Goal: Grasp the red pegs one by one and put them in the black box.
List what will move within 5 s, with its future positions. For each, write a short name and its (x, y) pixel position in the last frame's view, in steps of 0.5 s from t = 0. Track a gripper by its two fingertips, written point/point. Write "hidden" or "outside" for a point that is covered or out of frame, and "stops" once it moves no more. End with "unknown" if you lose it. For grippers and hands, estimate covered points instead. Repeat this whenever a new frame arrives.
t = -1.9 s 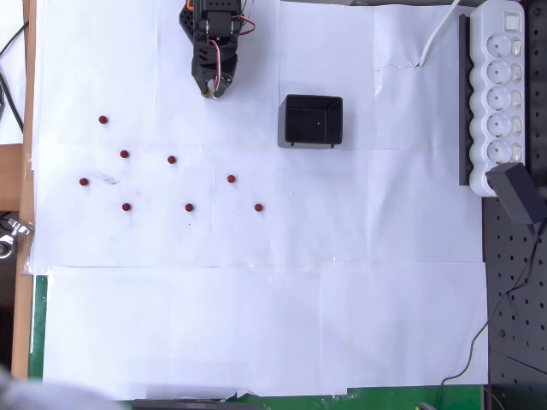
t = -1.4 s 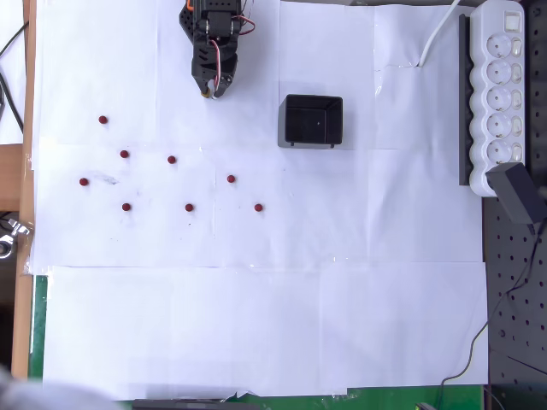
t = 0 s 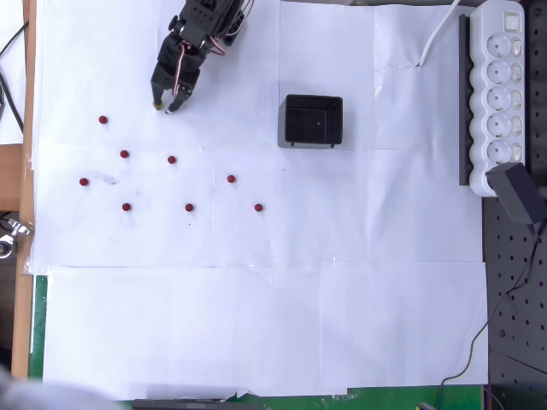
red peg: (103, 120) (103, 120) (103, 120) (103, 120) (103, 120) (104, 119) (108, 118) (113, 116) (182, 117) (271, 119) (303, 124)
black robot gripper: (158, 108)/(168, 113) (136, 103)/(147, 113) (116, 102)/(129, 115) (111, 107)/(122, 121) (104, 110)/(115, 124) (99, 113)/(109, 126) (104, 113)/(114, 123) (109, 113)/(118, 120) (176, 115)/(187, 118) (264, 118)/(277, 119) (298, 121)/(316, 123)

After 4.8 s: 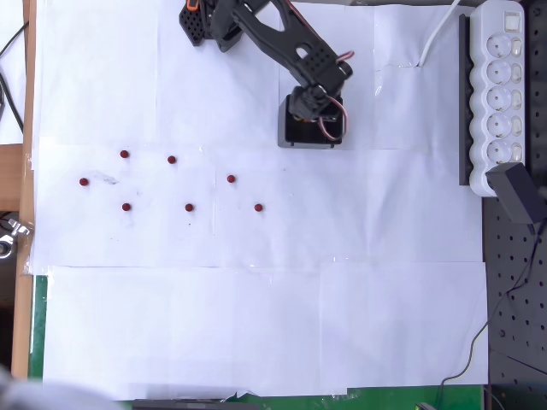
black robot gripper: (297, 118)/(309, 120) (298, 125)/(325, 127) (259, 125)/(284, 127) (218, 134)/(243, 137) (216, 156)/(240, 158) (216, 161)/(239, 162) (219, 169)/(241, 168) (220, 176)/(241, 175) (222, 181)/(241, 181) (223, 180)/(236, 180) (224, 175)/(236, 174)

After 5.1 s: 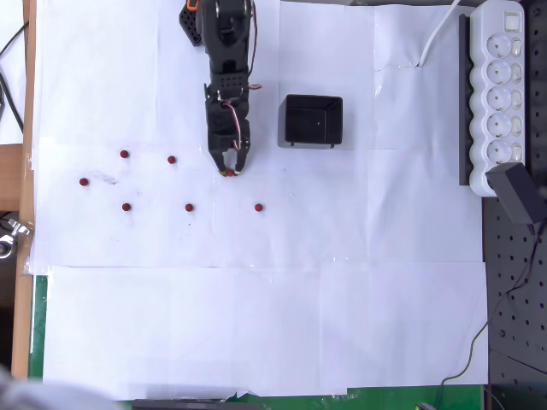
red peg: (230, 173) (262, 155) (295, 138) hidden hidden (289, 114) stops
black robot gripper: (224, 173)/(236, 173) (256, 155)/(269, 155) (289, 136)/(301, 138) (298, 123)/(326, 126) (295, 126)/(321, 127) (201, 140)/(223, 145) (177, 149)/(196, 156) (172, 153)/(190, 161) (167, 154)/(185, 162) (165, 158)/(183, 166) (163, 161)/(180, 169)

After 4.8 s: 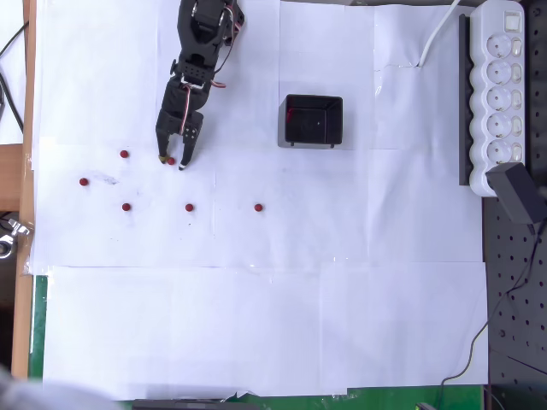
red peg: (170, 161) (170, 161) (216, 144) (262, 127) (298, 121) (305, 125) (298, 126) stops
black robot gripper: (163, 161)/(180, 169) (163, 161)/(179, 168) (210, 143)/(224, 149) (256, 126)/(269, 129) (292, 119)/(305, 121) (303, 123)/(323, 125) (262, 132)/(288, 136) (185, 136)/(209, 145) (144, 136)/(164, 149) (131, 139)/(150, 153) (126, 142)/(144, 157)

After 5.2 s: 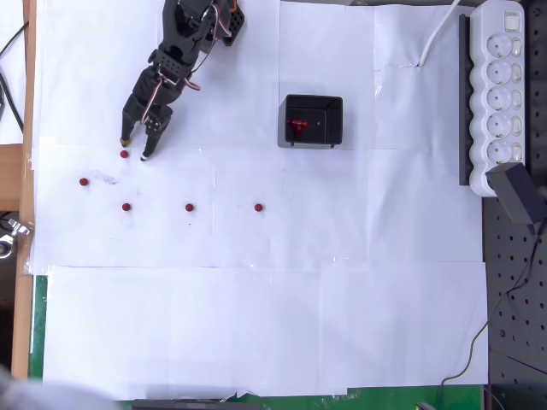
red peg: (124, 154) (124, 154) (124, 154) (123, 153) (133, 147) (197, 134) (304, 121) (309, 124) (300, 129) stops
black robot gripper: (124, 144)/(143, 160) (120, 149)/(138, 164) (118, 149)/(136, 165) (117, 149)/(129, 160) (128, 144)/(138, 150) (191, 132)/(203, 136) (297, 120)/(311, 121) (302, 120)/(320, 121) (280, 130)/(309, 134) (220, 155)/(248, 160) (226, 172)/(252, 171)

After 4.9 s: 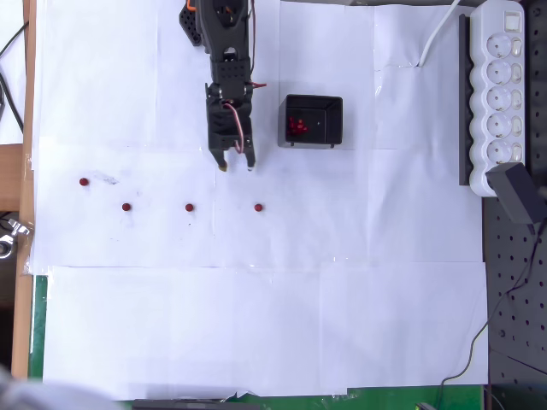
red peg: (258, 208) (258, 208) (258, 208) (258, 208) (258, 208) (258, 208) (255, 200) (267, 162) (291, 121) hidden hidden
black robot gripper: (224, 169)/(250, 169) (236, 182)/(261, 178) (242, 196)/(266, 190) (246, 202)/(268, 197) (250, 207)/(270, 203) (252, 211)/(266, 207) (249, 203)/(261, 200) (261, 163)/(274, 161) (290, 123)/(306, 123) (303, 129)/(324, 129) (308, 137)/(333, 137)

